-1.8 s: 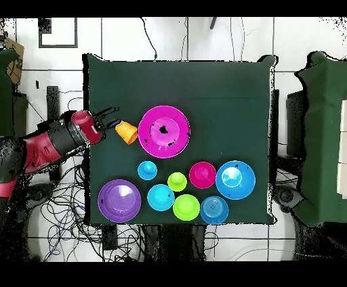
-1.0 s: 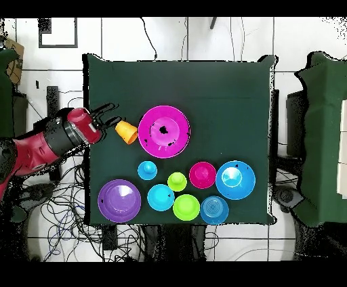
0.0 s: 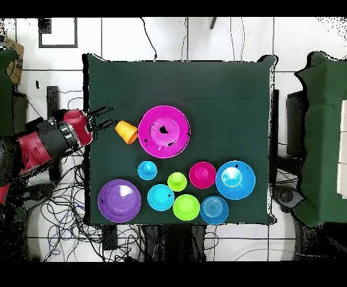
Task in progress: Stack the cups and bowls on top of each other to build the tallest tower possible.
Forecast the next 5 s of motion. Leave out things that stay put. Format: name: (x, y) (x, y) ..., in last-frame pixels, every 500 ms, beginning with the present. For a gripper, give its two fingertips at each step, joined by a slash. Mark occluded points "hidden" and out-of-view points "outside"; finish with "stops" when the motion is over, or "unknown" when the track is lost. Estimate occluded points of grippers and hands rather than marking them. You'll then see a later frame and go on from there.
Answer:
gripper: (108, 110)/(111, 120) (103, 114)/(104, 123) (99, 117)/(98, 127) (114, 124)/(111, 136) (128, 133)/(125, 144) (126, 142)/(123, 153) (125, 151)/(122, 162) (143, 149)/(140, 160) (153, 139)/(150, 150) (148, 140)/(146, 150) (144, 141)/(142, 151)

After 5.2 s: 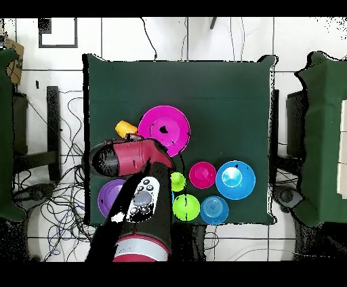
gripper: (143, 140)/(141, 151) (144, 143)/(142, 153) (141, 148)/(140, 158) (134, 154)/(134, 164) (133, 161)/(134, 171) (143, 167)/(144, 178) (151, 170)/(151, 181) (143, 177)/(145, 187) (140, 185)/(142, 195) (147, 185)/(148, 195) (151, 184)/(152, 194)

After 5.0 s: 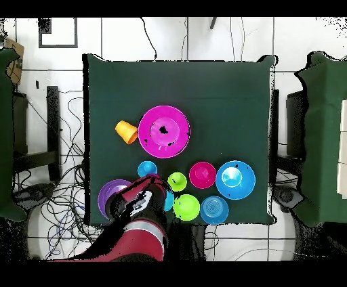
gripper: (151, 184)/(152, 194) (150, 183)/(152, 192) (145, 178)/(146, 188) (141, 173)/(142, 183) (140, 175)/(141, 185) (142, 179)/(143, 189) (144, 179)/(145, 189) (145, 175)/(146, 185) (148, 171)/(149, 181) (152, 173)/(153, 183) (155, 177)/(156, 187)

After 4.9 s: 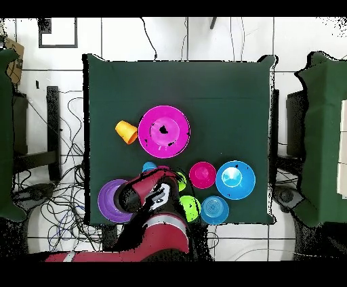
small blue cup: (151, 171) (153, 172) (152, 169) (151, 166) (144, 161) (143, 161) (153, 150) (160, 144) hidden hidden hidden
gripper: (155, 177)/(156, 187) (155, 179)/(155, 181) (156, 176)/(156, 176) (155, 173)/(155, 173) (147, 169)/(147, 169) (148, 170)/(148, 170) (159, 166)/(159, 166) (166, 141)/(166, 141) (164, 115)/(164, 115) (164, 114)/(164, 114) (167, 117)/(167, 117)

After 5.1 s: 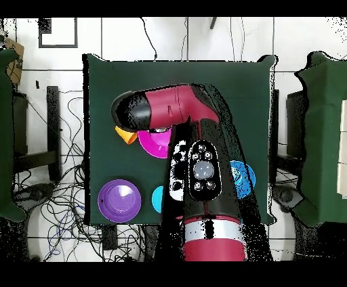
gripper: (167, 118)/(167, 118) (170, 118)/(170, 118) (172, 116)/(172, 116) (174, 119)/(174, 119) (174, 121)/(174, 121) (174, 121)/(174, 121) (171, 123)/(171, 123) (168, 126)/(168, 126) (168, 128)/(168, 128) stops

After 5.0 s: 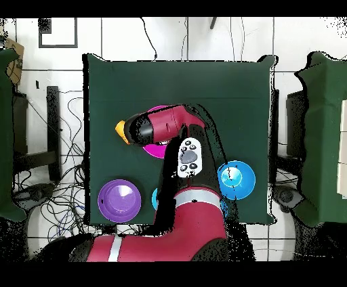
gripper: (170, 130)/(170, 130) (172, 134)/(172, 134) (172, 134)/(172, 134) (170, 130)/(170, 130) (170, 131)/(170, 131) (170, 130)/(171, 134) (167, 129)/(168, 139) (165, 131)/(166, 141) (160, 134)/(161, 145) (158, 140)/(158, 152) (168, 152)/(170, 164)

